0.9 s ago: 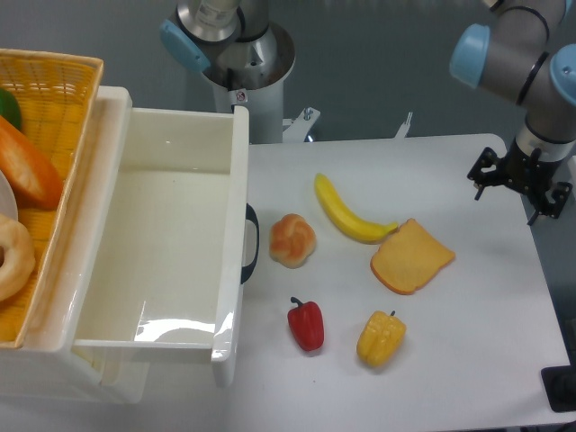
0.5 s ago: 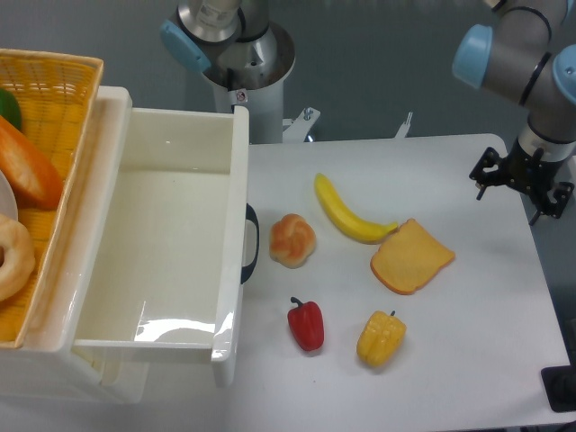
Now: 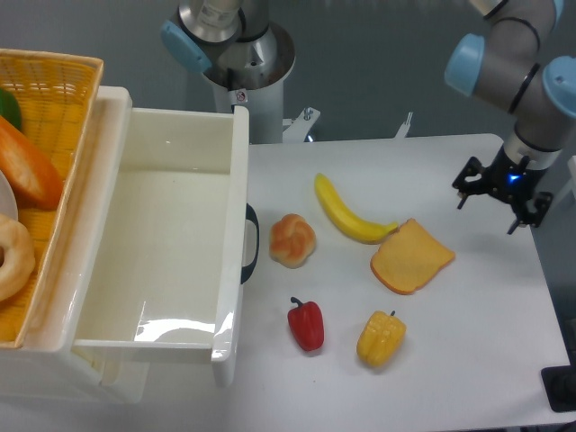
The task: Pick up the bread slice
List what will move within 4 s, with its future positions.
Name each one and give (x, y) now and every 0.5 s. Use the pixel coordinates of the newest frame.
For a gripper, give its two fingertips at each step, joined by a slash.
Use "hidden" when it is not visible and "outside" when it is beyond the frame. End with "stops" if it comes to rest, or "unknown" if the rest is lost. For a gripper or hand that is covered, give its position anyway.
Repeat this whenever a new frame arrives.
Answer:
bread slice: (411, 257) (411, 257) (411, 257) (411, 257) (412, 258) (416, 261) (430, 264) (469, 260) (491, 257)
gripper: (508, 231)/(462, 208) (482, 237)/(440, 214) (470, 255)/(429, 232) (467, 259)/(429, 237) (462, 260)/(430, 240) (448, 256)/(443, 253) (458, 254)/(455, 252) (509, 247)/(509, 247) (530, 232)/(530, 232)

